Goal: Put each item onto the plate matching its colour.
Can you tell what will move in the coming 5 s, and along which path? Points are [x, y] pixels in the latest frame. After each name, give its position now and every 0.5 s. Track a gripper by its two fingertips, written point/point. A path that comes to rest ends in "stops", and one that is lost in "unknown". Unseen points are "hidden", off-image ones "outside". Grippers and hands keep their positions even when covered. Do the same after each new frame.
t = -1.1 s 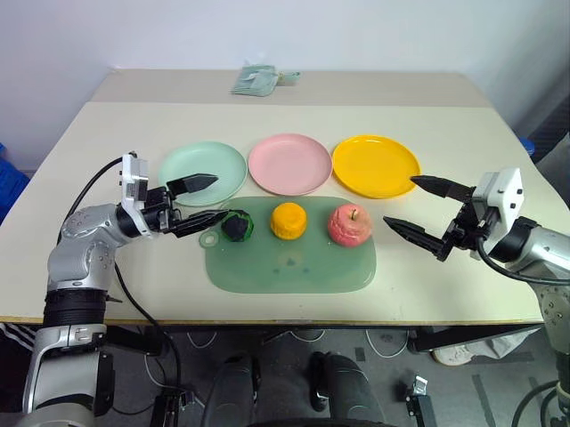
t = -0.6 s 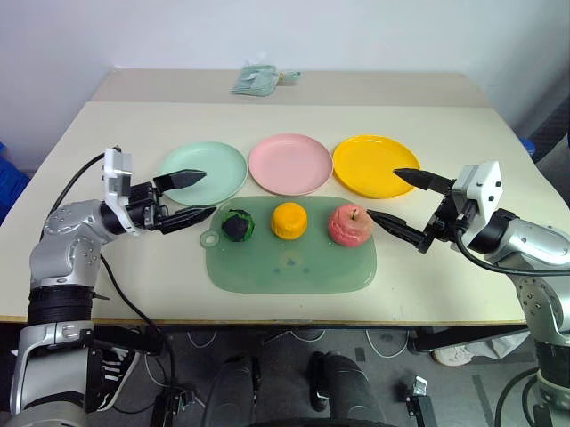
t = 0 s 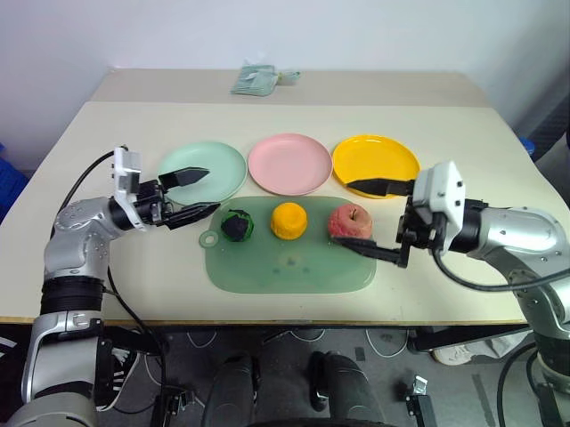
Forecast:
green and black toy vegetable: [237, 225] [237, 225] [237, 225] [237, 225] [238, 225] [239, 225] [236, 215] [219, 187] [195, 158] [203, 172] [204, 172]
left gripper: [210, 171]/[221, 204] [232, 187]/[241, 222] [246, 198]/[254, 233] [245, 207]/[251, 239] [246, 213]/[250, 243] [245, 212]/[248, 240] [239, 204]/[245, 229] [219, 176]/[231, 197] [189, 147]/[211, 161] [196, 150]/[218, 164] [201, 141]/[222, 167]
right gripper: [346, 184]/[330, 238] [335, 193]/[323, 244] [336, 190]/[323, 236] [338, 189]/[324, 234] [341, 187]/[326, 232] [343, 184]/[327, 230] [344, 183]/[328, 229] [346, 172]/[327, 213] [348, 149]/[321, 184] [338, 144]/[313, 188] [331, 152]/[308, 194]

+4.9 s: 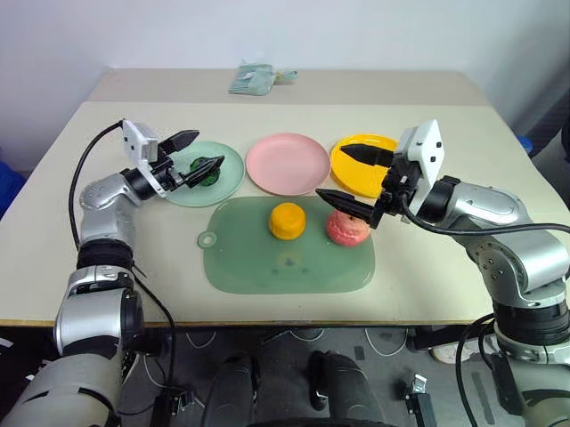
round yellow cake: [289, 221] [284, 221] [283, 221] [282, 222] [340, 145] [367, 158] [372, 165] stops
pinkish red apple: [349, 225] [345, 224] [345, 224] [345, 224] [345, 224] [345, 224] [345, 224] [345, 224] [345, 224] [317, 153] [289, 160]
left gripper: [199, 132]/[224, 157] [205, 177]/[215, 211] [206, 189]/[212, 226] [205, 189]/[213, 225] [212, 167]/[224, 199] [215, 175]/[224, 207] [220, 183]/[225, 218] [223, 193]/[225, 231] [222, 196]/[224, 234] [208, 165]/[224, 195] [200, 164]/[221, 190]
right gripper: [339, 148]/[315, 190] [299, 170]/[277, 207] [289, 200]/[273, 230] [289, 203]/[271, 232] [344, 132]/[326, 152] [358, 149]/[339, 173] [354, 166]/[333, 197] [355, 194]/[335, 224] [351, 206]/[335, 230] [326, 135]/[306, 158] [293, 146]/[278, 165]

